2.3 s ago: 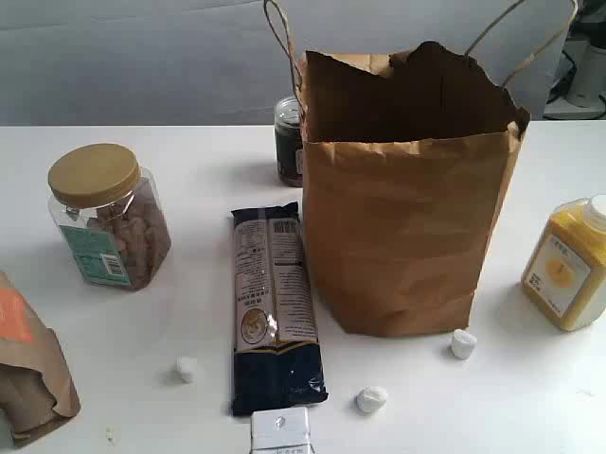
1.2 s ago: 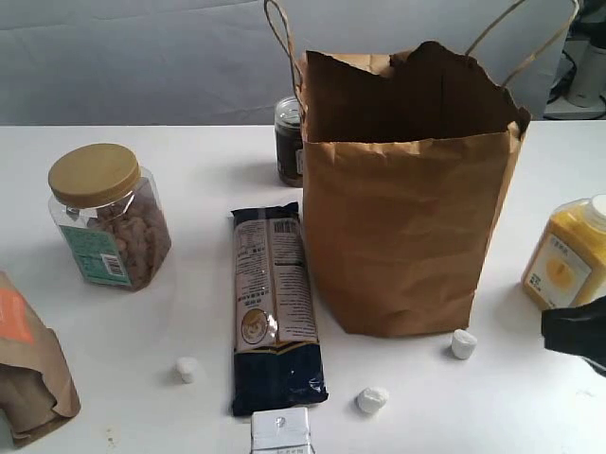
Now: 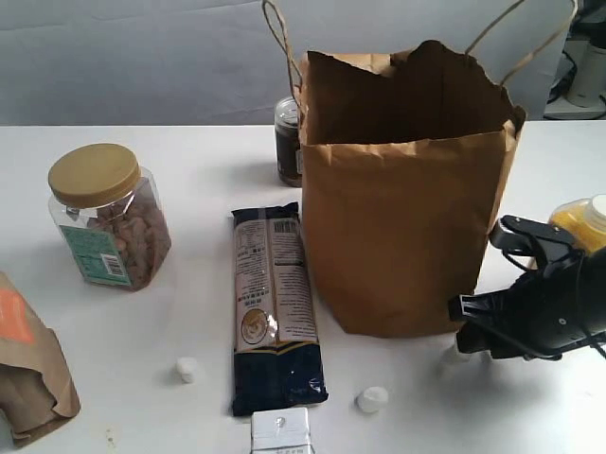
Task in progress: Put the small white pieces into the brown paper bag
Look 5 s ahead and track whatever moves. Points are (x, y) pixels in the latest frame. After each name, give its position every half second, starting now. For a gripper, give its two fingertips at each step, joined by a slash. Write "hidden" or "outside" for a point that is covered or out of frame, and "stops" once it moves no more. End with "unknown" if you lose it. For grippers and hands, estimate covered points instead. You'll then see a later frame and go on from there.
white marshmallow: (463, 343) (472, 342) hidden (540, 253) (541, 111) (448, 50) hidden hidden hidden hidden hidden
robot's right gripper: (460, 346)/(494, 352) (476, 348)/(479, 348) (521, 375)/(523, 376) (536, 292)/(538, 292) (574, 115)/(575, 115) (440, 45)/(450, 50) (400, 50)/(444, 63) (401, 64)/(407, 65) (313, 141)/(313, 141) (355, 276)/(355, 276) (344, 408)/(370, 383)

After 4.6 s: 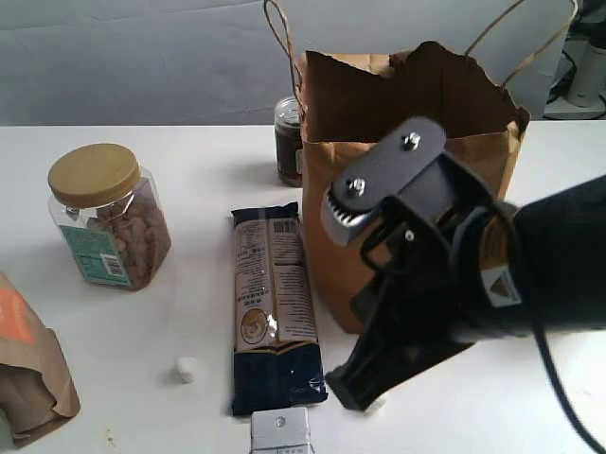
white marshmallow: (372, 399) hidden hidden hidden hidden (372, 399) hidden hidden hidden (434, 81) hidden
small white carton: (281, 434) (281, 434) (274, 425) (272, 421) (269, 427) stops
robot's right gripper: (360, 311)/(360, 311) (344, 426)/(378, 393) (337, 402)/(374, 373) (345, 396)/(382, 368) (342, 387)/(387, 358) (369, 374)/(418, 350) (350, 405)/(399, 390) (371, 410)/(383, 405) (397, 391)/(408, 386) (415, 98)/(422, 97) (367, 84)/(396, 83)

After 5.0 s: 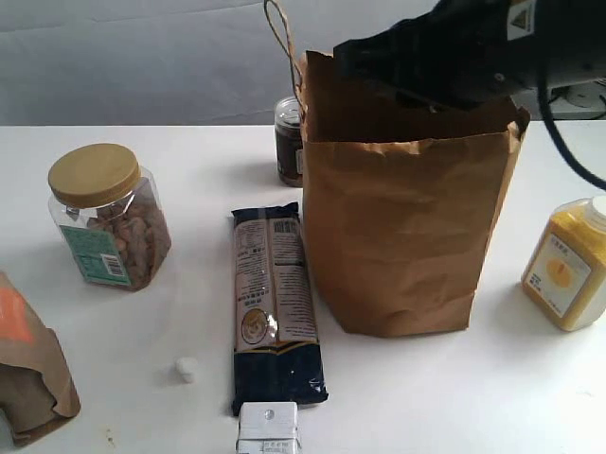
robot's right gripper: (367, 84)/(396, 83) (357, 84)/(406, 81) (307, 95)/(308, 95) (169, 360)/(169, 360) (160, 401)/(203, 369) (135, 382)/(179, 355) (160, 383)/(200, 360) (155, 377)/(196, 358) (183, 376)/(188, 374) (165, 336)/(170, 333) (188, 353)/(194, 348)

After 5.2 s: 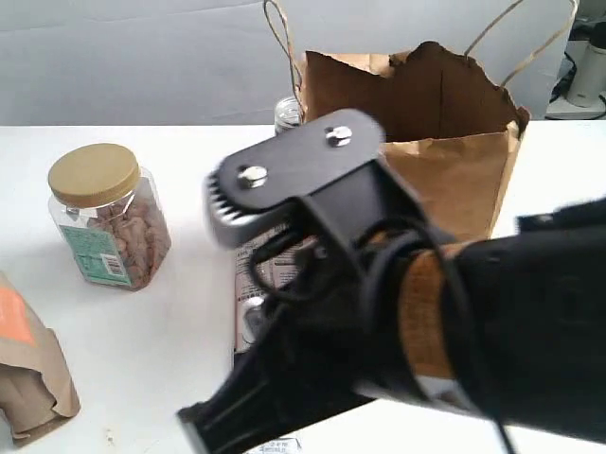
robot's right gripper: (258, 324)/(261, 321) (486, 90)/(490, 89) (471, 32)/(474, 31) (398, 77)/(448, 69) (411, 66)/(454, 62) (536, 71)/(537, 71) (586, 202)/(586, 202) outside outside stops

